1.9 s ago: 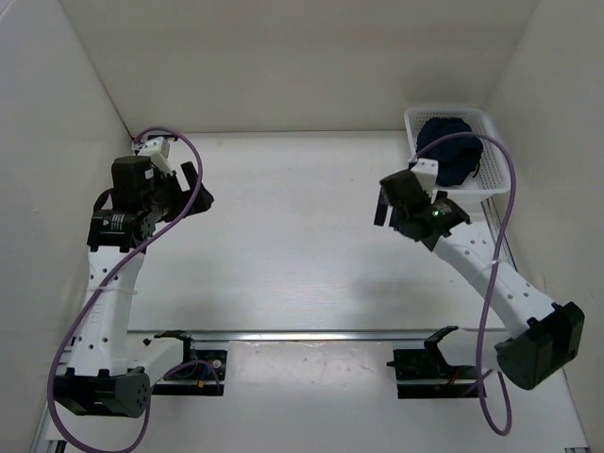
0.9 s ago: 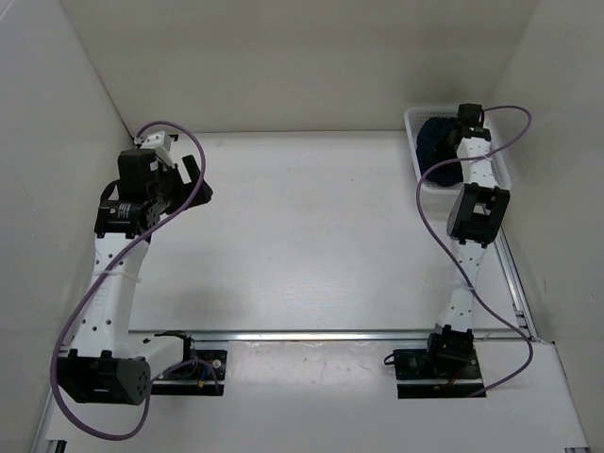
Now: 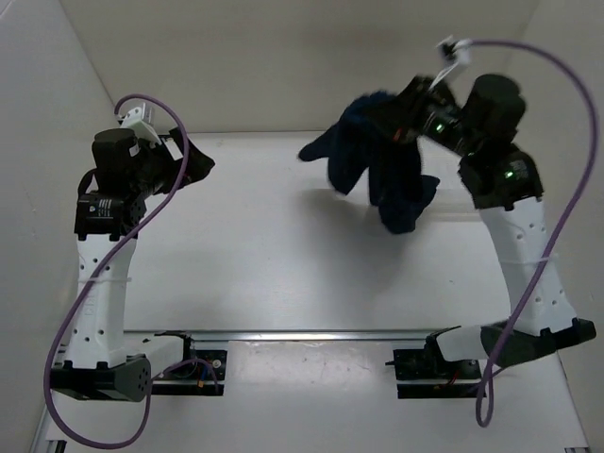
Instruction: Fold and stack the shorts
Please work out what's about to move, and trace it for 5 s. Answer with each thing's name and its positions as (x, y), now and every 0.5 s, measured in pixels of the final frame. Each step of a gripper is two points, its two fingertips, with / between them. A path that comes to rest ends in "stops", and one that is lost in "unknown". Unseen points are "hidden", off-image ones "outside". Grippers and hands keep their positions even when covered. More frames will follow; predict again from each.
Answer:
navy blue shorts: (379, 159) (338, 242) (337, 242) (341, 240) (333, 179) (318, 186) (304, 244) (304, 244) (304, 244) (305, 244) (308, 210)
robot's left gripper: (182, 171)/(211, 160) (220, 229)/(238, 222) (251, 245)/(275, 234) (275, 228)/(275, 228) (258, 132)/(258, 132) (229, 240)/(252, 229) (212, 262)/(229, 250) (211, 289)/(230, 271) (224, 279)/(224, 278) (224, 274)/(224, 274) (225, 252)/(225, 252)
robot's right gripper: (364, 111)/(366, 111) (386, 240)/(390, 241) (341, 238)/(367, 246) (334, 218)/(334, 218) (370, 113)/(370, 113) (388, 238)/(412, 243) (384, 267)/(395, 276) (362, 294)/(371, 316) (360, 291)/(367, 316) (358, 300)/(367, 324) (361, 259)/(361, 259)

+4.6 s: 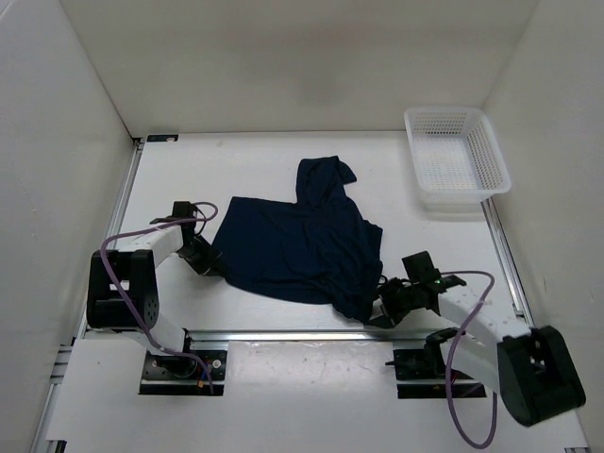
navy blue shorts: (305, 243) (309, 199) (322, 215) (326, 226) (326, 226) (317, 191) (309, 192) (284, 250) (308, 244) (318, 236) (318, 236)
robot's left gripper: (224, 273)/(224, 273) (222, 215)/(222, 215) (228, 200)/(228, 200) (239, 250)/(239, 250) (239, 249)/(239, 249) (231, 201)/(231, 201) (157, 132)/(157, 132) (126, 147)/(126, 147) (215, 157)/(218, 155) (208, 175)/(221, 167) (285, 262)/(291, 262)
robot's right gripper: (357, 306)/(364, 321) (380, 206)/(380, 206) (402, 203)/(405, 205) (389, 250)/(410, 261) (377, 271)/(387, 281) (398, 197)/(398, 197) (441, 163)/(441, 163) (445, 187)/(445, 187) (382, 182)/(383, 182) (367, 162)/(391, 170) (391, 244)/(409, 251)

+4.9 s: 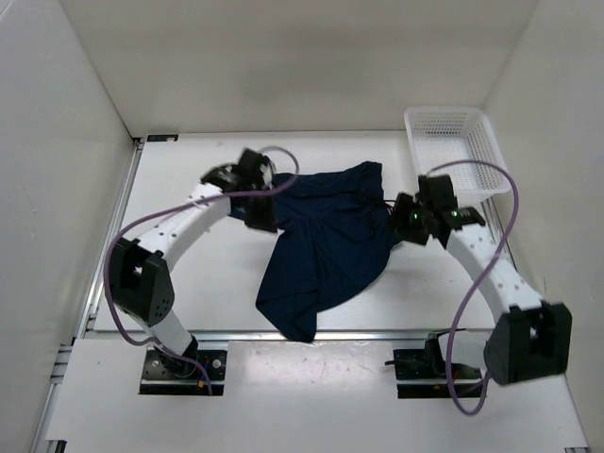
robot's left gripper: (275, 231)/(276, 231) (296, 283)/(309, 283) (298, 286)/(298, 286) (296, 284)/(296, 284) (288, 275)/(288, 275) (262, 253)/(262, 253) (265, 256)/(265, 256) (238, 224)/(238, 224) (211, 227)/(228, 221) (235, 310)/(261, 300) (251, 295)/(251, 295)
robot's right gripper: (384, 230)/(401, 236) (398, 245)/(416, 252) (399, 246)/(418, 253) (400, 248)/(419, 254) (401, 248)/(419, 254) (401, 248)/(419, 254) (401, 248)/(419, 254) (401, 248)/(419, 254) (400, 248)/(419, 255) (389, 256)/(407, 264) (386, 254)/(403, 266)

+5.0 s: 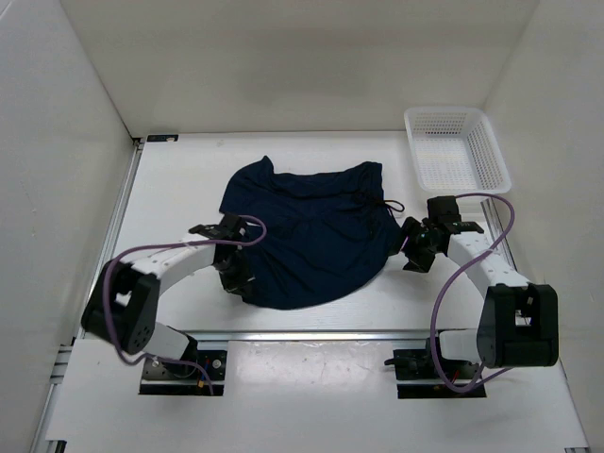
navy blue shorts: (309, 233) (309, 228) (308, 218) (315, 241) (316, 244) (311, 223) (313, 200) (317, 195) (319, 197) (304, 202) (273, 212)
robot's left gripper: (251, 295)/(251, 295) (237, 281)/(237, 281) (220, 246)/(220, 246) (221, 271)/(221, 271) (221, 270)/(221, 270) (217, 231)/(217, 231) (225, 151)/(225, 151) (216, 169)/(238, 155) (232, 206)/(257, 197) (234, 215)/(234, 215) (194, 225)/(194, 225)
robot's right gripper: (386, 254)/(403, 266) (383, 253)/(389, 257) (402, 240)/(402, 240) (399, 282)/(415, 294) (388, 292)/(396, 301) (405, 265)/(405, 265) (406, 214)/(406, 214) (392, 169)/(411, 185) (392, 219)/(413, 234) (397, 215)/(418, 231) (371, 232)/(391, 247)

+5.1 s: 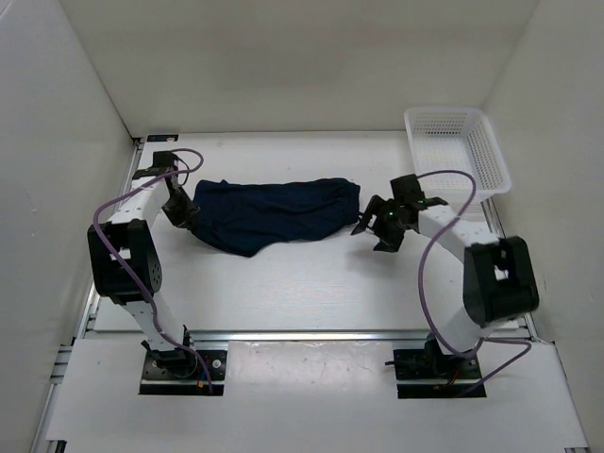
navy blue shorts: (270, 213) (268, 213) (272, 215) (287, 236) (300, 261) (300, 261) (303, 258) (310, 254) (302, 257) (289, 262) (284, 263)
robot's left gripper: (194, 227)/(194, 227) (192, 228)/(192, 228) (191, 233)/(191, 233) (210, 252)/(210, 252) (207, 267)/(230, 251) (203, 255)/(225, 241) (214, 250)/(214, 250) (234, 260)/(234, 260) (244, 260)/(244, 260) (244, 259)/(244, 259) (190, 233)/(201, 221)
robot's right gripper: (353, 233)/(374, 247) (333, 211)/(350, 227) (343, 211)/(345, 213) (375, 257)/(378, 258) (384, 266)/(410, 280) (381, 261)/(395, 269) (400, 252)/(405, 254) (378, 208)/(384, 209) (329, 218)/(335, 217) (294, 229)/(300, 227) (266, 244)/(291, 236)

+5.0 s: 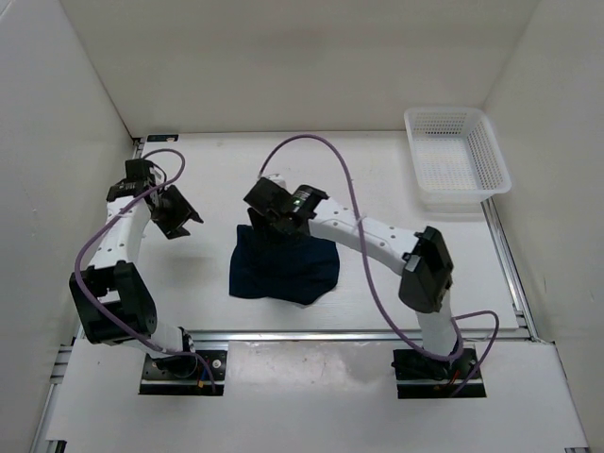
navy blue shorts: (284, 263) (285, 262) (286, 260) (282, 262) (272, 269) (273, 268) (273, 265) (273, 263) (255, 263) (250, 265) (248, 268)
robot's left gripper: (190, 233)/(201, 221) (196, 236)/(206, 227) (195, 238)/(204, 231) (182, 237)/(191, 229) (177, 238)/(188, 230) (203, 234)/(216, 225) (243, 231)/(266, 221) (255, 226)/(255, 226) (227, 231)/(227, 231) (212, 238)/(212, 238) (224, 235)/(224, 235)
robot's right gripper: (266, 244)/(291, 236) (276, 221)/(297, 219) (289, 226)/(289, 226) (267, 225)/(267, 225) (246, 244)/(247, 243) (266, 236)/(289, 230) (320, 246)/(343, 244) (329, 243)/(352, 242) (303, 250)/(330, 243) (280, 255)/(299, 252) (307, 263)/(307, 263)

